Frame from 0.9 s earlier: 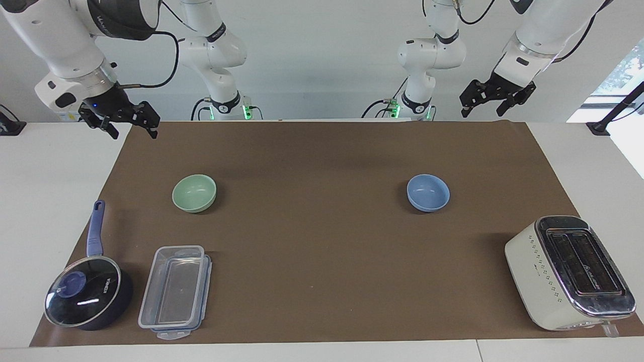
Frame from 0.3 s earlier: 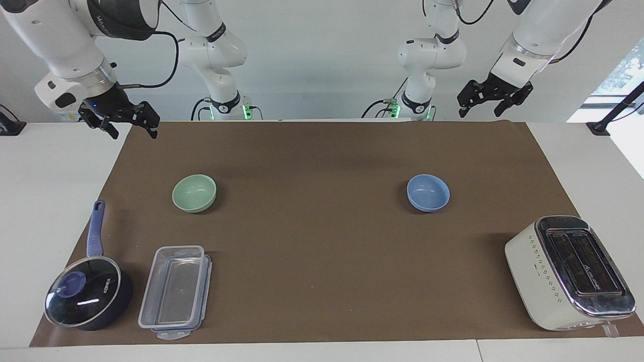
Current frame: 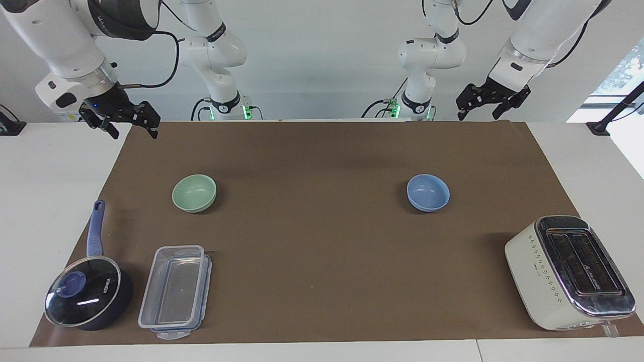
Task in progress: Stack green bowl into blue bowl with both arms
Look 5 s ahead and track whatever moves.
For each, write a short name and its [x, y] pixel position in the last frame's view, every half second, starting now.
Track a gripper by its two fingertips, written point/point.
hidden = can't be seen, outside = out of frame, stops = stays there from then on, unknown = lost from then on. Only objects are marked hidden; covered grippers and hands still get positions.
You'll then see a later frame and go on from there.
green bowl: [194, 193] [194, 193] [194, 193] [194, 193] [194, 193] [189, 185] [180, 166] [192, 158] [206, 158] [265, 165] [311, 174]
blue bowl: [428, 193] [428, 193] [428, 193] [428, 193] [426, 192] [409, 186] [362, 179] [331, 183] stops
robot's left gripper: [464, 117]/[496, 115] [453, 154]/[482, 153] [439, 184]/[464, 184] [437, 188]/[460, 189] [437, 192]/[449, 193] [443, 189]/[444, 190] [359, 180]/[361, 181] [344, 188]/[345, 188] [340, 182]/[357, 184] [413, 157]/[442, 158] [458, 142]/[489, 142]
robot's right gripper: [117, 136]/[153, 136] [138, 160]/[170, 159] [155, 198]/[183, 194] [161, 201]/[184, 197] [170, 200]/[184, 197] [172, 195]/[174, 194] [155, 166]/[157, 166] [173, 164]/[175, 164] [183, 164]/[185, 164] [251, 167]/[253, 166] [290, 183]/[292, 183]

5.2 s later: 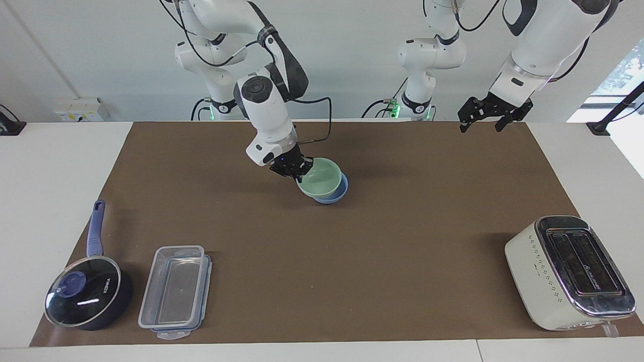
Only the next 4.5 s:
robot's left gripper: [466, 129]/[499, 128] [469, 132]/[502, 130] [480, 135]/[513, 133] stops
robot's right gripper: [298, 182]/[300, 181] [306, 179]/[308, 179] [306, 180]/[308, 180] [309, 181]/[311, 181] [309, 181]/[311, 181] [305, 182]/[314, 181] [292, 182]/[317, 180] [217, 165]/[250, 167] [144, 129]/[182, 130] [139, 132]/[175, 133]

